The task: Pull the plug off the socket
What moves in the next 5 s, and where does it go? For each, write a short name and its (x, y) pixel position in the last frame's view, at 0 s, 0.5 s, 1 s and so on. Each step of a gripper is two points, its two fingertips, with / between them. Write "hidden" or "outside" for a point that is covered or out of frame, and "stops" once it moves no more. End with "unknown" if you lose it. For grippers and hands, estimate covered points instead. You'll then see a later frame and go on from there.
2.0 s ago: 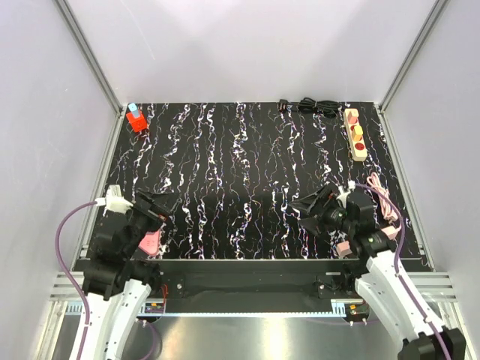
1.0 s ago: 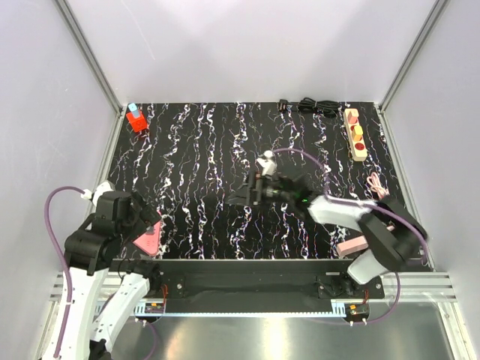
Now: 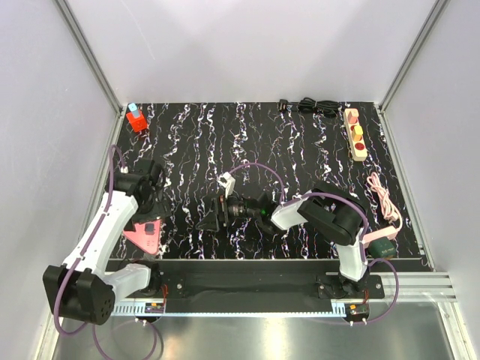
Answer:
pink triangular socket: (145, 235) (145, 235) (145, 235) (145, 234) (143, 233) (143, 233) (143, 233) (145, 231) (155, 225) (162, 219) (163, 219)
dark grey plug: (149, 228) (149, 228) (149, 228) (149, 227) (148, 227) (148, 227) (147, 227) (148, 225) (156, 219) (162, 216) (163, 216)
robot's left gripper: (136, 229)/(161, 221) (142, 229)/(159, 217) (149, 238)/(158, 222) (146, 235)/(153, 220) (144, 237)/(150, 224) (144, 238)/(150, 226) (145, 234)/(149, 228) (145, 233)/(150, 227) (151, 227)/(157, 221) (162, 221)/(167, 215) (163, 221)/(168, 216)
robot's right gripper: (197, 226)/(207, 219) (199, 228)/(208, 220) (199, 227)/(209, 219) (199, 227)/(209, 220) (199, 227)/(209, 219) (200, 228)/(210, 220) (196, 223)/(208, 215) (174, 204)/(181, 200) (181, 217)/(185, 215) (177, 223)/(179, 221) (175, 218)/(176, 217)

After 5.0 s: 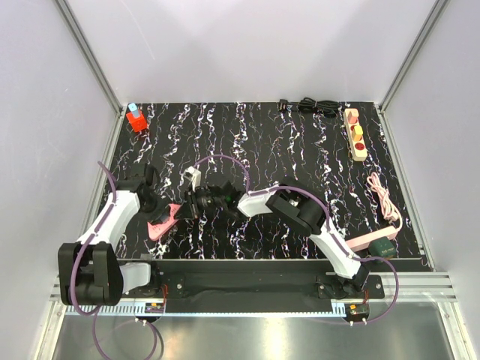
pink triangular socket: (163, 219) (163, 221) (162, 222) (161, 220) (160, 218) (161, 215) (165, 218) (169, 215) stops
robot's left gripper: (163, 221)/(168, 216) (163, 221)/(168, 216) (162, 223)/(167, 217) (161, 218)/(166, 212) (159, 215)/(165, 210) (161, 211)/(166, 206) (163, 217)/(168, 211) (165, 215)/(170, 209) (167, 217)/(171, 212) (167, 218)/(172, 212) (166, 212)/(171, 207)
robot's right gripper: (175, 217)/(176, 216) (169, 211)/(170, 211) (163, 213)/(163, 213) (160, 208)/(160, 208) (159, 207)/(159, 207) (158, 202)/(158, 202) (167, 202)/(168, 202) (188, 202)/(192, 199) (193, 213)/(200, 209) (177, 218)/(181, 214) (171, 219)/(173, 217)

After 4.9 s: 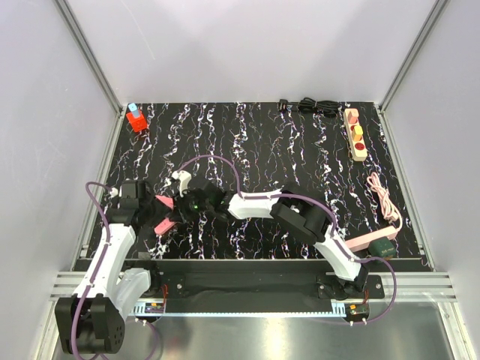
dark grey plug: (165, 211) (163, 202) hidden hidden hidden (259, 169) (261, 169) (262, 169) (262, 169) hidden (262, 169)
robot's left gripper: (166, 215)/(171, 210) (166, 204)/(170, 198) (155, 199)/(161, 195) (205, 197)/(211, 194) (251, 173)/(256, 170) (261, 167)/(266, 164) (259, 169)/(265, 165) (241, 168)/(258, 162) (190, 189)/(208, 183) (152, 174)/(172, 161) (131, 143)/(151, 135)
robot's right gripper: (172, 220)/(174, 218) (169, 217)/(172, 215) (184, 214)/(190, 209) (252, 213)/(262, 210) (281, 222)/(298, 220) (284, 223)/(303, 221) (288, 224)/(307, 223) (288, 225)/(307, 225) (275, 226)/(294, 226) (253, 224)/(272, 221) (243, 222)/(260, 216)

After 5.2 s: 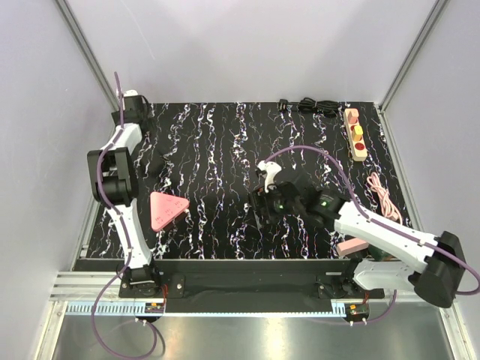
red cube socket: hidden hidden (138, 123) (138, 123) (138, 123) (139, 128) (145, 145) (154, 164) (157, 172) stops
robot's left gripper: (127, 134)/(147, 128) (127, 124)/(149, 118) (124, 123)/(143, 117) (127, 124)/(145, 116) (131, 127)/(144, 119) (132, 128)/(144, 122) (139, 148)/(153, 142) (149, 168)/(163, 162) (146, 161)/(164, 153) (151, 160)/(164, 156) (154, 164)/(164, 161)
robot's right gripper: (245, 221)/(261, 212) (251, 218)/(268, 207) (253, 217)/(269, 207) (253, 216)/(270, 206) (254, 215)/(271, 205) (254, 215)/(271, 206) (252, 215)/(269, 206) (230, 205)/(247, 198) (208, 190)/(224, 185) (189, 182)/(202, 182) (180, 178)/(190, 181)

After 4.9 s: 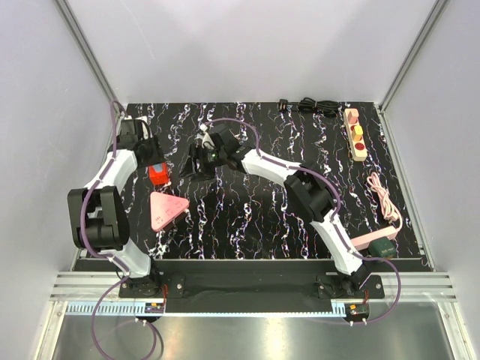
red cube socket: (158, 173) (160, 173) (162, 172) (165, 171) (166, 171) (165, 171) (160, 168) (163, 170) (168, 163) (171, 162) (173, 162)
robot's left gripper: (153, 163)/(164, 160) (156, 164)/(162, 162) (159, 163)/(164, 162) (161, 161)/(166, 160) (162, 162)/(167, 160) (161, 161)/(166, 160) (157, 166)/(163, 165) (158, 169)/(164, 168) (162, 162)/(168, 161) (165, 161)/(171, 160) (167, 162)/(172, 160)
robot's right gripper: (180, 178)/(191, 181) (174, 174)/(183, 178) (171, 176)/(180, 181) (170, 174)/(178, 180) (169, 174)/(176, 179) (168, 174)/(175, 179) (167, 176)/(175, 182) (169, 179)/(175, 182) (180, 168)/(190, 173) (175, 171)/(183, 175) (173, 173)/(180, 175)

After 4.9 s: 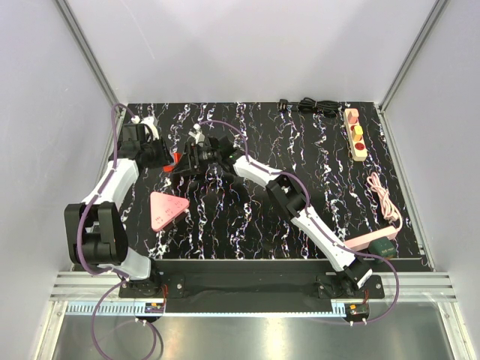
red cube socket: (173, 162) (173, 162) (171, 163) (169, 166) (169, 171) (169, 174) (171, 169) (174, 167) (186, 165) (193, 164) (193, 164)
light blue plug: hidden hidden (166, 159) (165, 160) (164, 165) (163, 167) hidden hidden (167, 164) (189, 169) (241, 185)
robot's left gripper: (166, 161)/(172, 160) (167, 161)/(173, 159) (165, 158)/(171, 157) (162, 155)/(168, 153) (159, 161)/(165, 159) (159, 165)/(165, 163) (143, 152)/(148, 149) (149, 149)/(156, 147) (155, 153)/(162, 151) (184, 167)/(190, 166) (239, 183)/(244, 183)
robot's right gripper: (173, 173)/(180, 176) (173, 172)/(179, 173) (171, 170)/(178, 174) (167, 169)/(174, 178) (167, 176)/(175, 184) (168, 179)/(176, 187) (171, 171)/(180, 179) (169, 169)/(181, 178) (190, 149)/(204, 159) (213, 141)/(230, 148) (284, 174)/(307, 181)

